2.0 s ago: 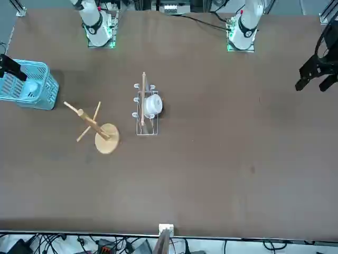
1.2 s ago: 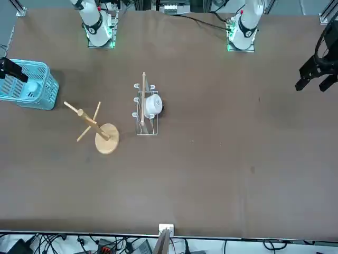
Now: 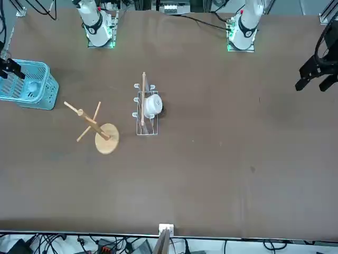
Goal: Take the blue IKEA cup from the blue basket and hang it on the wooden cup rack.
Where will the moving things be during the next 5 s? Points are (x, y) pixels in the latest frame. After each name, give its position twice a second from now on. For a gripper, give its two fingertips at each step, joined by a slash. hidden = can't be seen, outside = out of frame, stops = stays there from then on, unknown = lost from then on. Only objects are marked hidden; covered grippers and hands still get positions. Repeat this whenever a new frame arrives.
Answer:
left gripper: (24, 77)/(6, 78) (30, 78)/(13, 79) (35, 84)/(20, 86) (38, 88)/(24, 90) stops

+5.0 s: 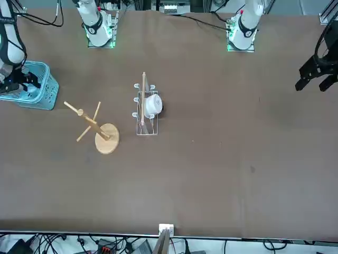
light blue cup: (32, 89) (24, 85) (9, 76) (9, 75) (15, 79) (28, 83) (45, 97) (54, 108) (60, 113) (65, 116) (66, 119)
left gripper: (39, 87)/(26, 90) (27, 79)/(12, 83) (9, 67)/(0, 75) (7, 62)/(0, 75) (12, 65)/(0, 80) (23, 68)/(14, 86) (41, 83)/(33, 101) (51, 95)/(42, 112) (57, 101)/(49, 118) (61, 104)/(54, 122) (63, 107)/(55, 123)

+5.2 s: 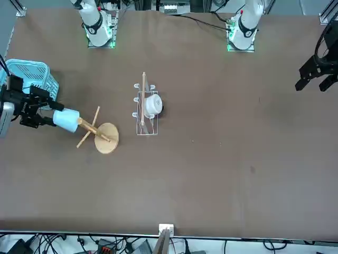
light blue cup: (67, 120) (69, 113) (72, 110) stops
left gripper: (63, 108)/(56, 124) (63, 108)/(55, 125) (58, 108)/(49, 125) (43, 100)/(30, 115) (30, 92)/(12, 99) (33, 90)/(19, 91) (41, 85)/(36, 85) (40, 81)/(38, 83) stops

